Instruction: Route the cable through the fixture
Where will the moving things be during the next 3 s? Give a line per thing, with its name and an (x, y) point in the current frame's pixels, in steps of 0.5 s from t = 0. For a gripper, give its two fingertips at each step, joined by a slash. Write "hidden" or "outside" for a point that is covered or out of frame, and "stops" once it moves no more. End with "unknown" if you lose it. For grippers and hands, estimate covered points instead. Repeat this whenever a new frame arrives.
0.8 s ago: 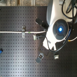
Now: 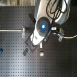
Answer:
robot's right gripper: (42, 32)/(42, 32) (45, 33)/(46, 32) (44, 33)/(45, 32) (44, 33)/(45, 33) (44, 32)/(45, 33) (43, 30)/(44, 30) (42, 30)/(43, 30)

